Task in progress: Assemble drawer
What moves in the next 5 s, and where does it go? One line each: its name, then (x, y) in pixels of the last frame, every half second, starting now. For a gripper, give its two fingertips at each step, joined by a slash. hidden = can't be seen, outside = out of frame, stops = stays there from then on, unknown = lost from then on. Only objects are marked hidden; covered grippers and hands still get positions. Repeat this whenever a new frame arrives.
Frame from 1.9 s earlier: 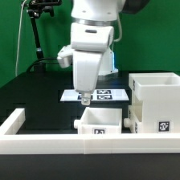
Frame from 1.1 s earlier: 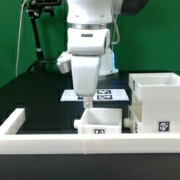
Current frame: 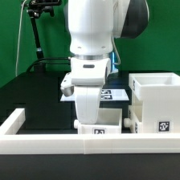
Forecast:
white drawer with knob: (100, 125) (101, 125) (102, 124) (102, 118) (103, 111) (106, 112) (109, 112) (111, 113) (111, 110) (111, 108) (112, 106)
gripper: (91, 127)/(93, 113) (91, 123)/(92, 117) (91, 121)/(91, 119) (90, 108)/(90, 107) (90, 106)/(90, 104) (94, 102)/(94, 101) (96, 103)/(96, 102) (99, 103)/(98, 102) (98, 100)/(98, 99) (99, 94)/(99, 94) (99, 96)/(99, 95)

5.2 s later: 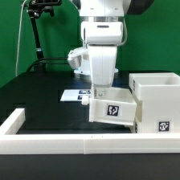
white drawer with knob: (112, 106) (116, 105) (119, 105) (118, 104) (119, 104) (120, 105) (121, 107) stops
gripper: (99, 96)/(99, 96) (104, 96)/(104, 95) (106, 96)/(106, 95) (105, 95)/(105, 95) (106, 95)/(106, 94) (110, 99)/(110, 99) (110, 100)/(110, 99) (110, 99)/(110, 99) (110, 90)/(109, 84) (86, 78)/(85, 70) (75, 88)/(76, 78)

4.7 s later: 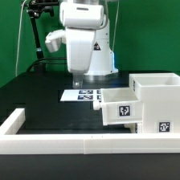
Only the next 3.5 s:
white drawer with knob: (122, 106) (122, 106) (122, 106) (126, 105) (148, 105) (152, 105) stops
gripper: (77, 86)/(77, 77) (74, 95)/(75, 84) (74, 106)/(76, 94) (93, 107)/(96, 94) (116, 106)/(121, 92) (103, 100)/(110, 86) (94, 97)/(102, 84) (93, 98)/(102, 85)

